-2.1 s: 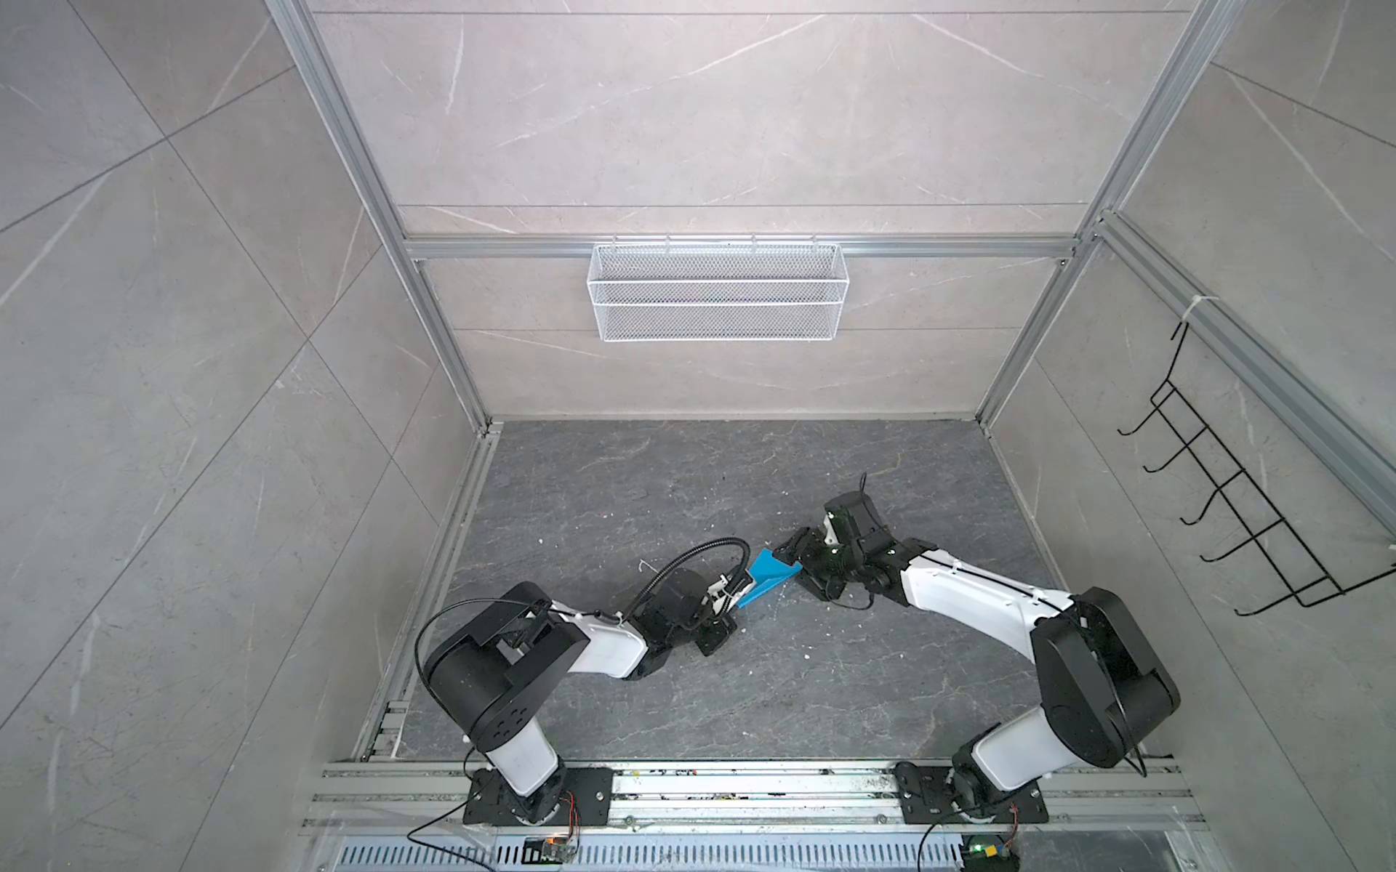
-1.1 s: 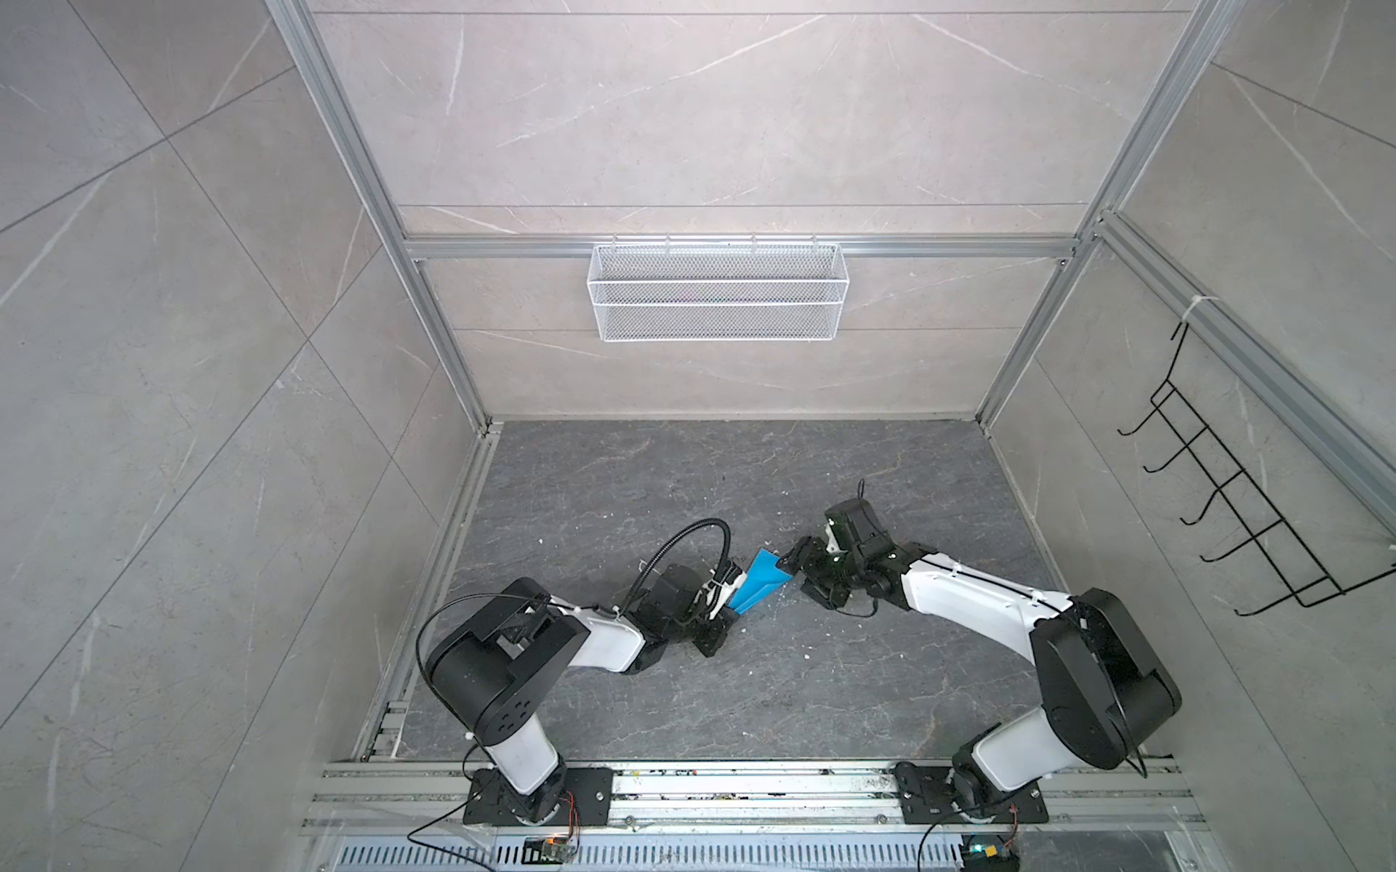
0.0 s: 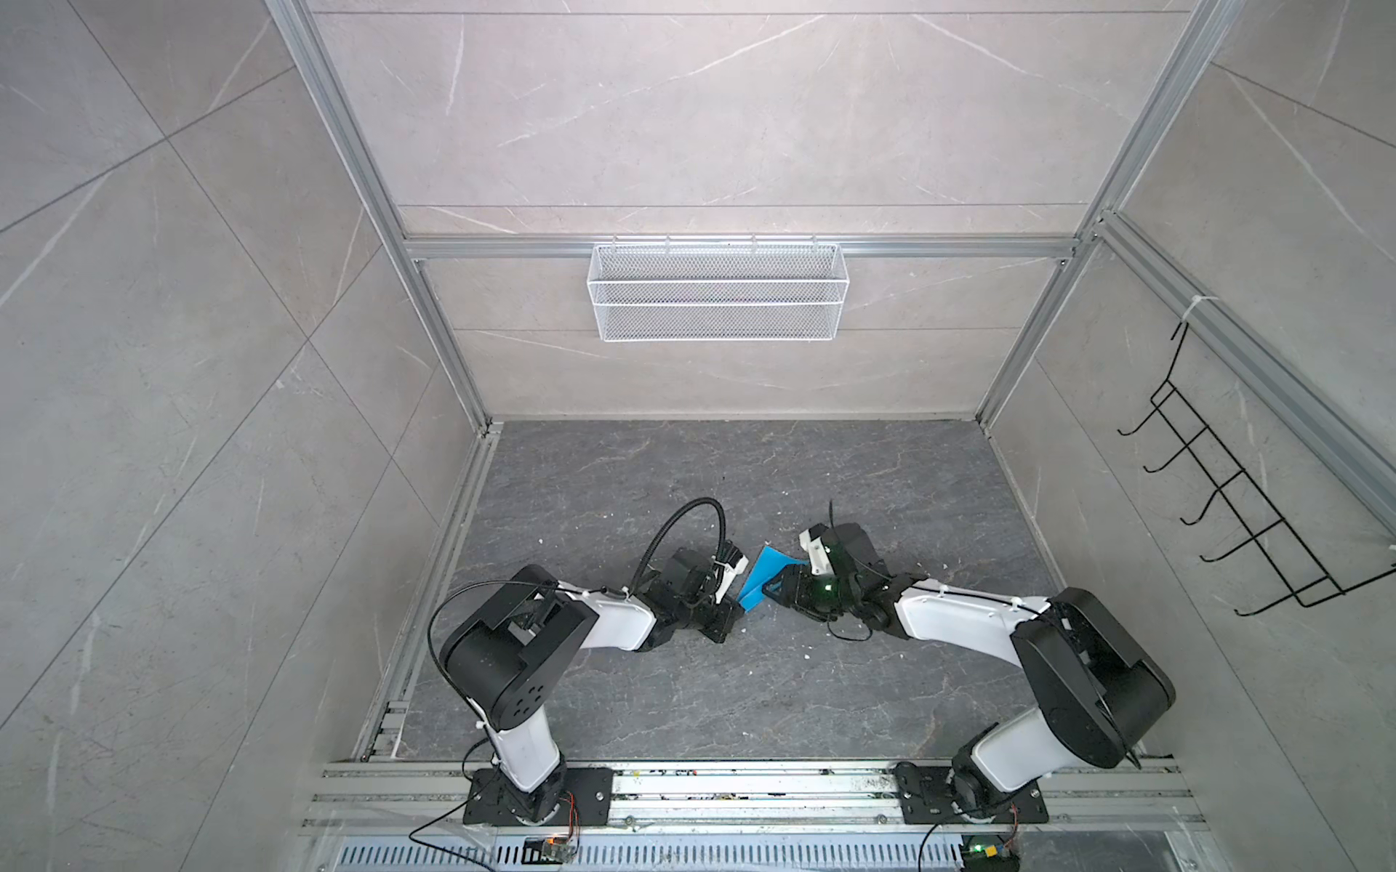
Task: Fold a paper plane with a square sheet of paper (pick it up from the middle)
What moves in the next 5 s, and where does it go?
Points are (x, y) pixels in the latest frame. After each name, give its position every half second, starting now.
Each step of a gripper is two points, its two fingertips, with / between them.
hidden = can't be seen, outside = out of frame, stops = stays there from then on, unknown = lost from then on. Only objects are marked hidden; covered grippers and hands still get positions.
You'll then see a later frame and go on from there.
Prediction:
robot's right gripper: (763, 589)/(783, 597) (740, 588)/(754, 593) (737, 589)/(749, 595) (738, 589)/(749, 595) (738, 589)/(749, 595) (756, 571)/(777, 582) (770, 570)/(798, 591) (764, 584)/(782, 604) stops

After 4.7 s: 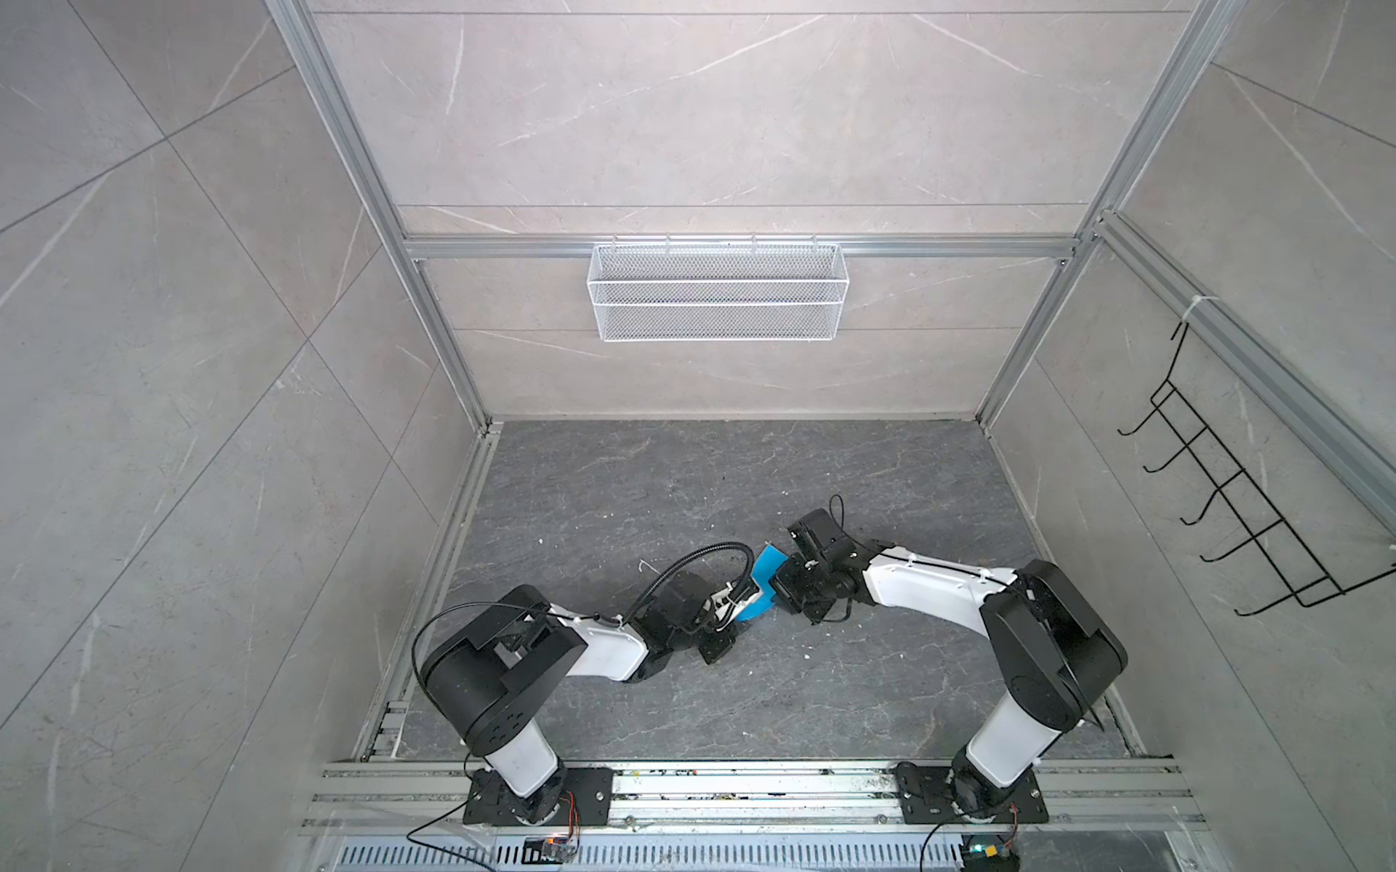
robot's right gripper: (774, 599)/(774, 600) (773, 597)/(774, 598) (774, 593)/(775, 594) (771, 588)/(781, 599) (787, 558)/(813, 585) (796, 564)/(824, 589) (792, 568)/(818, 590) (764, 587)/(779, 597) (748, 596)/(761, 603) stops

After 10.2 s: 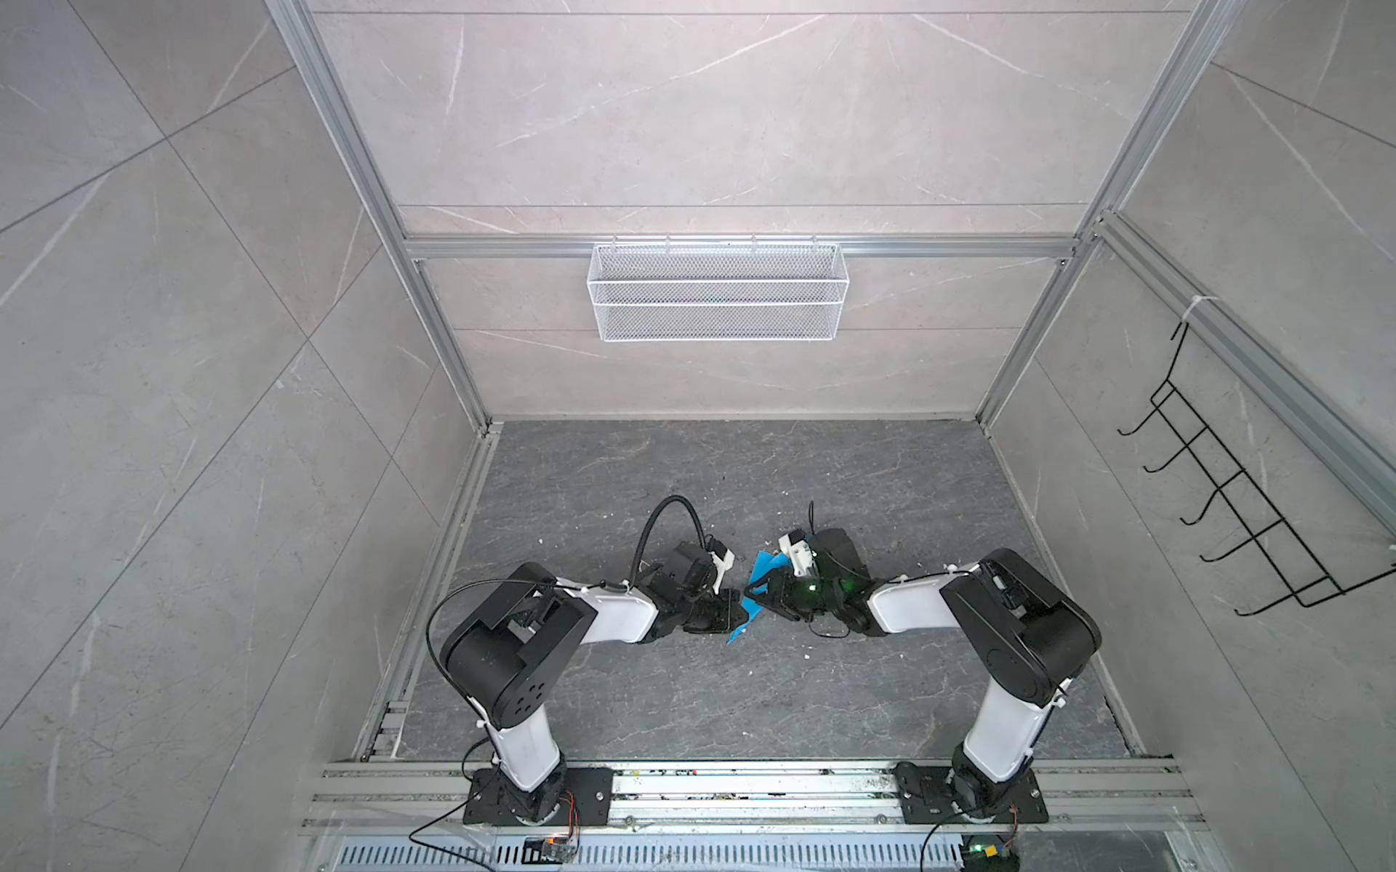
robot's left gripper: (749, 617)/(750, 617) (746, 616)/(746, 616) (744, 616)/(745, 616) (743, 614)/(743, 614) (743, 614)/(743, 614) (742, 613)/(743, 613) (759, 593)/(760, 593) (738, 587)/(747, 587) (765, 607)/(768, 606) stops

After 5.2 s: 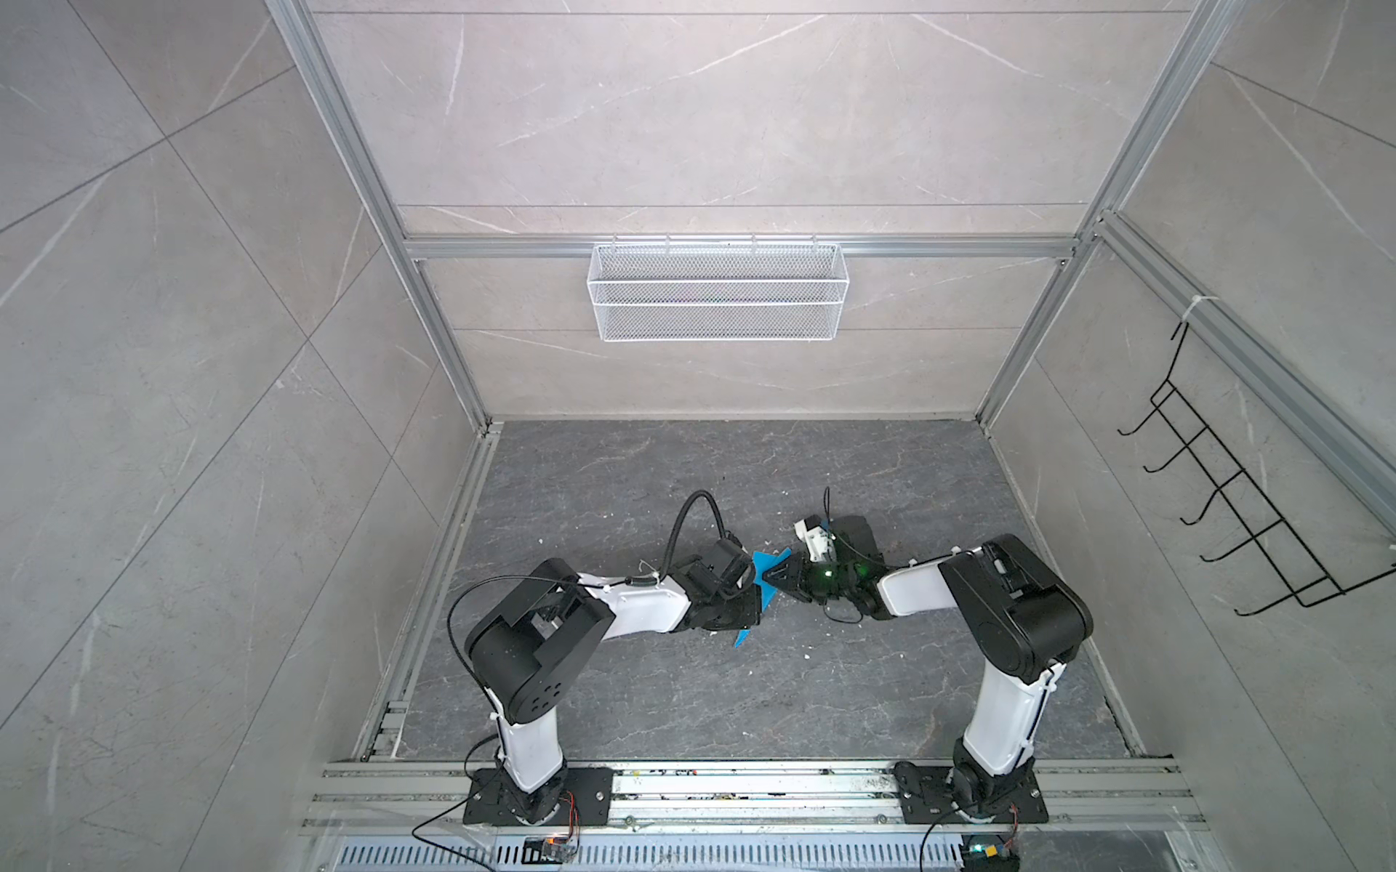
robot's right gripper: (763, 577)/(769, 581) (765, 577)/(768, 578) (760, 598)/(762, 598) (781, 574)/(783, 576) (806, 551)/(808, 553) (766, 593)/(768, 594) stops

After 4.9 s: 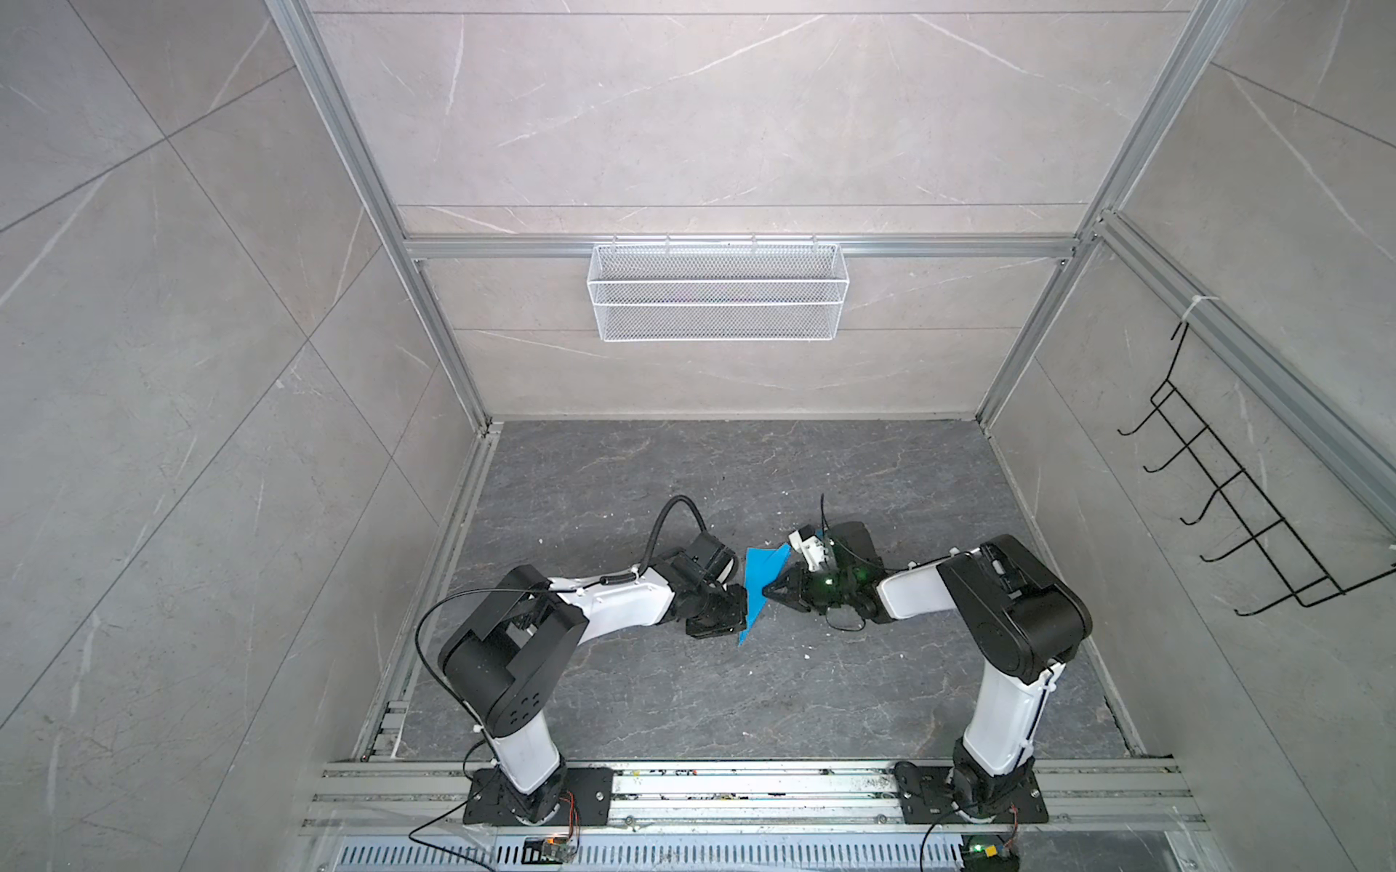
robot's right gripper: (764, 592)/(765, 593) (764, 592)/(765, 593) (764, 592)/(765, 593) (764, 592)/(765, 593) (764, 592)/(765, 593) (754, 594)/(755, 594) (748, 616)/(749, 617) stops

